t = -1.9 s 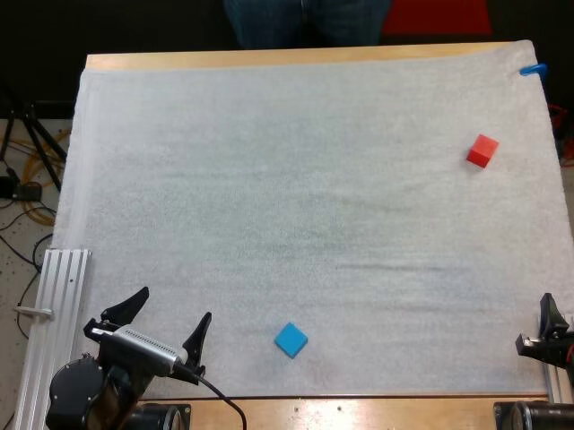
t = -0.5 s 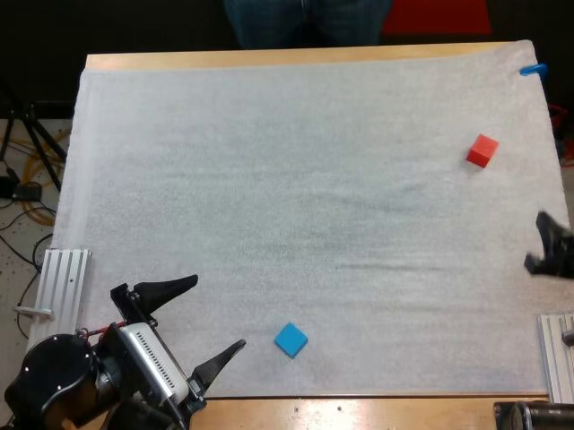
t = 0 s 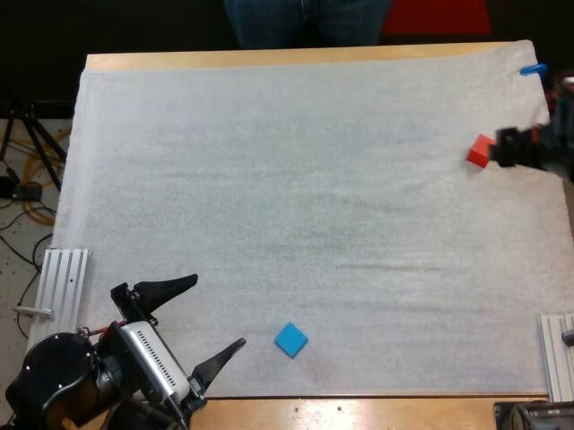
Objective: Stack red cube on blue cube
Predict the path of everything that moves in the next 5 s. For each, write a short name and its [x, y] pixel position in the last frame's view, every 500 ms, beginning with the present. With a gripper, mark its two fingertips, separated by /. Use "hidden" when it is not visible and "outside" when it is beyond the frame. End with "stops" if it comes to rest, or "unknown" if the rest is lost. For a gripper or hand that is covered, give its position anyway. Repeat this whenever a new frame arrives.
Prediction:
red cube: [483, 150] [483, 150] [483, 150] [484, 150] [493, 107] hidden hidden hidden hidden hidden hidden
robot's left gripper: [195, 285]/[237, 342] [194, 285]/[237, 342] [194, 285]/[237, 341] [190, 282]/[235, 336] [190, 284]/[235, 335] [174, 316]/[220, 362] [157, 358]/[200, 407] [155, 363]/[199, 411] stops
robot's right gripper: [507, 137]/[560, 117] [474, 132]/[521, 121] [476, 138]/[520, 133] [483, 142]/[506, 139] [491, 97]/[517, 92] [444, 116]/[473, 103] [347, 218]/[369, 199] [287, 306]/[303, 283] [267, 329]/[280, 305] [271, 326]/[286, 305] [281, 334]/[297, 314]

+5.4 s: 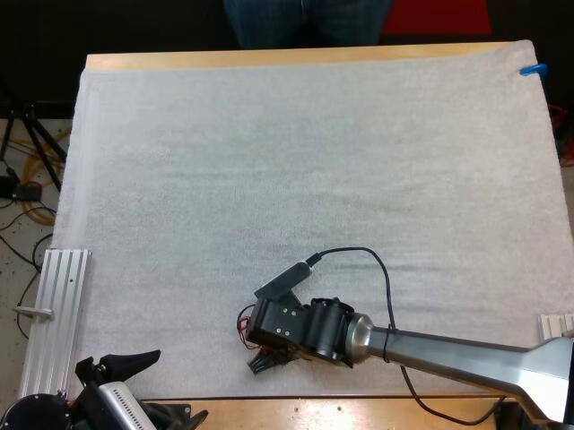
robot's left gripper: [155, 361]/[198, 412] [155, 361]/[198, 412] [160, 332]/[206, 383] [223, 209]/[272, 248] [163, 142]/[221, 163] [125, 183]/[190, 208] [115, 289]/[183, 320] [120, 347]/[185, 375] [116, 315]/[181, 335] [135, 294]/[194, 311] [137, 293]/[195, 309]
robot's right gripper: [276, 335]/[291, 315] [271, 340]/[295, 310] [286, 291]/[314, 259] [378, 192]/[411, 168] [485, 149]/[528, 129] [528, 192]/outside [545, 267]/outside [546, 311]/outside [542, 293]/outside [522, 294]/[571, 280] [519, 297]/[567, 283]

